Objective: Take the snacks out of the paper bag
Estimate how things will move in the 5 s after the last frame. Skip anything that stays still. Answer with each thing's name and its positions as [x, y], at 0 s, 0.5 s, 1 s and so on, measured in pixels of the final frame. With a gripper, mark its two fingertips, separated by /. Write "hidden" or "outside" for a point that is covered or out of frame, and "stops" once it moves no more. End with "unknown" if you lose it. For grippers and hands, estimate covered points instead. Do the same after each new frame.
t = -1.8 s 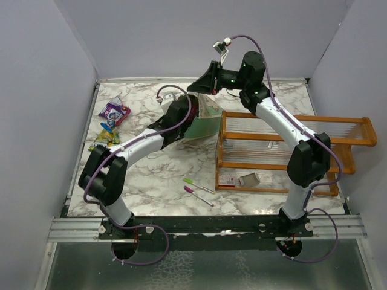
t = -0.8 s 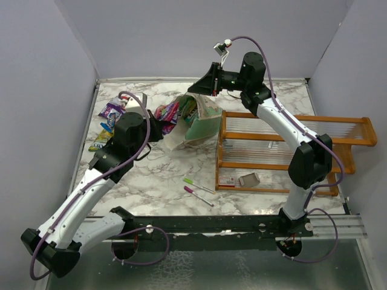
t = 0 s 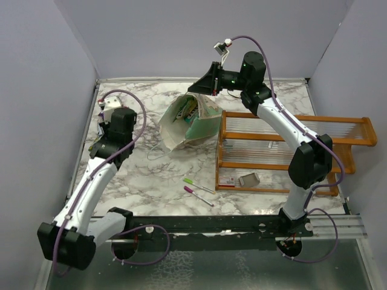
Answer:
yellow and green snack packet: [188, 110] [188, 110] [188, 110] [188, 110] [188, 110] [188, 110] [189, 111] [190, 111] hidden hidden [184, 126]
robot's left gripper: [114, 131]/[114, 131] [93, 164]/[93, 164] [96, 165]/[101, 160] [91, 163]/[103, 150] [109, 145]/[124, 135] [147, 135]/[162, 135] [175, 126]/[188, 133] [177, 115]/[186, 121] [175, 108]/[186, 115] [179, 114]/[180, 115] [176, 111]/[176, 111]

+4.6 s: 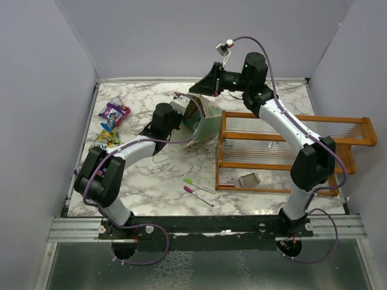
green paper bag: [198, 120] [194, 125] [194, 126] [195, 127] [195, 127] stops
yellow and green snack packet: hidden [184, 126] hidden hidden [132, 122] [144, 112] [139, 124] [137, 128] stops
robot's left gripper: [179, 113]/[179, 113] [174, 113]/[174, 113] [157, 103]/[158, 103] [134, 80]/[135, 80] [130, 103]/[130, 103] [141, 109]/[141, 109] [128, 129]/[132, 128] [124, 124]/[140, 118] [175, 136]/[189, 137] [199, 137]/[204, 138] [201, 136]/[203, 136]
robot's right gripper: [189, 90]/[189, 90] [189, 90]/[189, 90] [191, 88]/[191, 88] [197, 83]/[198, 83] [198, 83]/[198, 83] [198, 83]/[198, 83] [198, 83]/[198, 83] [198, 85]/[198, 85] [197, 87]/[197, 86] stops

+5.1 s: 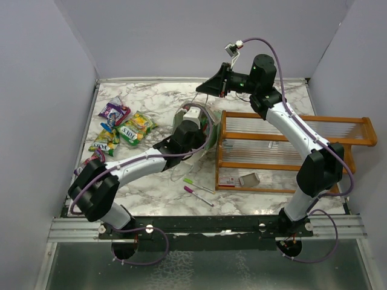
green paper bag: [197, 129] [197, 126] [198, 123] [197, 120] [190, 130] [189, 131] [191, 125] [188, 132] [187, 132] [194, 131] [196, 131]
robot's left gripper: [201, 136]/[204, 136] [194, 133]/[206, 135] [193, 122]/[209, 124] [196, 120]/[198, 120] [185, 126]/[185, 126] [188, 124]/[201, 126] [189, 121]/[203, 121] [190, 129]/[199, 130] [193, 134]/[198, 134] [191, 138]/[200, 140] [197, 128]/[209, 131]

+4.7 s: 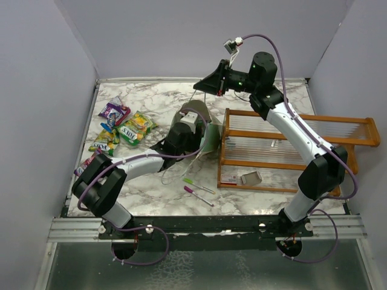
green paper bag: [196, 130] [195, 132] [195, 132] [195, 130] [196, 129] [195, 128] [194, 127] [193, 124] [193, 109] [191, 111] [192, 123]
small red snack packet: hidden hidden hidden hidden [200, 125] [179, 127] hidden hidden [123, 158] [122, 162] [122, 164]
teal snack packet: hidden hidden hidden hidden [197, 133] [195, 131] [193, 130] [192, 129] [191, 114] hidden [192, 123]
green snack packet: hidden hidden hidden hidden [199, 142] [199, 140] [198, 139] [197, 135] hidden hidden [203, 127]
robot's left gripper: [191, 138]/[201, 141] [202, 131]/[214, 134] [208, 139]/[219, 142] [205, 135]/[208, 136] [201, 130]/[204, 131] [181, 130]/[184, 132] [139, 132]/[143, 132] [120, 147]/[124, 146] [123, 156]/[126, 155] [116, 156]/[133, 154] [119, 144]/[139, 138]
robot's right gripper: [194, 86]/[194, 86] [194, 87]/[194, 87] [194, 88]/[194, 88] [194, 88]/[194, 88] [195, 88]/[196, 88] [197, 91]/[197, 90] [196, 89]/[197, 89] [193, 81]/[193, 80] [195, 52]/[195, 52] [182, 95]/[182, 94] [191, 111]/[191, 111]

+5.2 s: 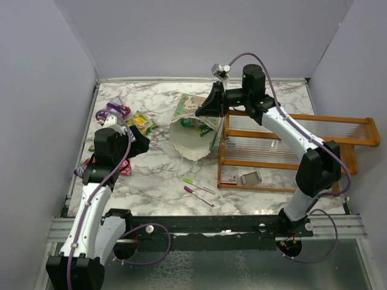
green paper bag: [195, 126] [195, 126] [197, 127] [198, 129] [197, 128] [195, 126] [194, 122] [191, 123] [189, 128] [187, 145] [188, 140]
teal snack packet: [192, 123] [192, 123] [193, 123] [193, 122] hidden hidden hidden hidden hidden [191, 142] [188, 141]
green snack packet: [203, 127] [203, 127] [203, 127] [204, 128] [205, 133] hidden hidden hidden hidden hidden [193, 147]
robot's left gripper: [132, 145]/[149, 140] [177, 151]/[187, 155] [195, 145]/[202, 148] [194, 137]/[203, 141] [192, 129]/[200, 131] [195, 121]/[210, 124] [195, 115]/[212, 116] [196, 116]/[197, 116] [194, 126]/[195, 127] [193, 142]/[194, 142] [187, 141]/[188, 141]
robot's right gripper: [195, 114]/[195, 114] [193, 113]/[193, 113] [193, 111]/[193, 111] [194, 111]/[194, 110] [194, 111]/[193, 110] [191, 113]/[191, 113] [191, 112]/[191, 112] [191, 111]/[191, 111] [191, 108]/[191, 108] [192, 102]/[192, 102] [194, 97]/[195, 96]

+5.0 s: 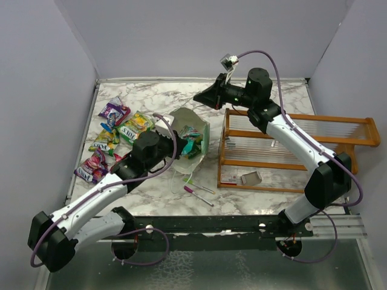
green paper bag: [188, 140] [186, 133] [186, 132] [186, 132] [185, 128] [186, 124] [192, 118] [203, 113] [200, 130] [198, 132] [195, 139]
teal snack packet: [188, 141] [166, 100] [125, 88] [116, 116] [122, 119] [126, 121] [129, 123] stops
green snack packet: [193, 147] [187, 143] [187, 143] [187, 143] [187, 139] [188, 136] [189, 133] hidden hidden [207, 138] [201, 144]
robot's left gripper: [187, 141]/[188, 141] [165, 105]/[166, 106] [139, 89]/[140, 89] [127, 110]/[128, 110] [131, 114]/[132, 114] [128, 116]/[137, 117] [117, 108]/[135, 107] [111, 108]/[134, 106] [124, 109]/[147, 106] [154, 135]/[169, 135] [182, 153]/[194, 157]
robot's right gripper: [194, 97]/[195, 96] [196, 92]/[196, 92] [197, 91]/[198, 91] [198, 92]/[199, 92] [199, 93]/[199, 92] [199, 92]/[199, 92] [206, 77]/[207, 77] [200, 66]/[200, 65] [187, 122]/[187, 121] [190, 114]/[190, 113] [185, 118]/[185, 118]

